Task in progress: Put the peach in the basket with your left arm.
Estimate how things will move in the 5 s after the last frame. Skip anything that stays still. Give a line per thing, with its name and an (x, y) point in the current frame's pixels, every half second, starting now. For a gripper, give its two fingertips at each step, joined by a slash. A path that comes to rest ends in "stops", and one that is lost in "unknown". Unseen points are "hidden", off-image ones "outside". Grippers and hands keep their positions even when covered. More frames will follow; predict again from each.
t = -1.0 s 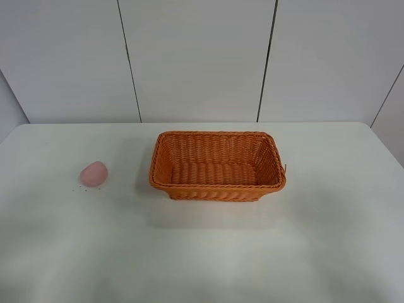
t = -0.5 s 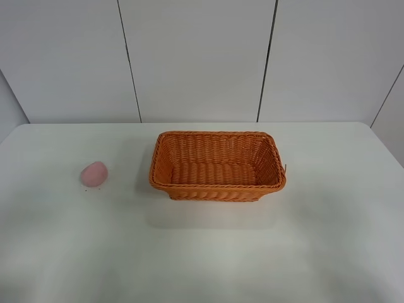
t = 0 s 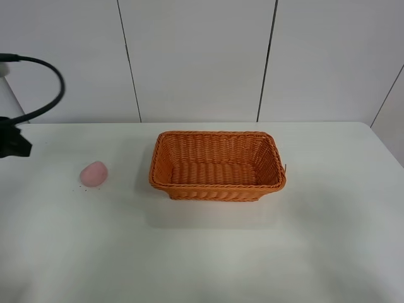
pink peach: (94, 174) (94, 174) (93, 173) (92, 158) (99, 114) (176, 145) (201, 162) (197, 170) stops
left gripper: outside (60, 150)/(91, 152) (75, 162)/(93, 165) (87, 157)/(94, 161) (93, 113)/(102, 117) (172, 144)/(179, 149) (193, 137)/(209, 142) (180, 109)/(210, 115) (120, 102)/(147, 104) (66, 114)/(96, 113) (46, 120)/(80, 119)

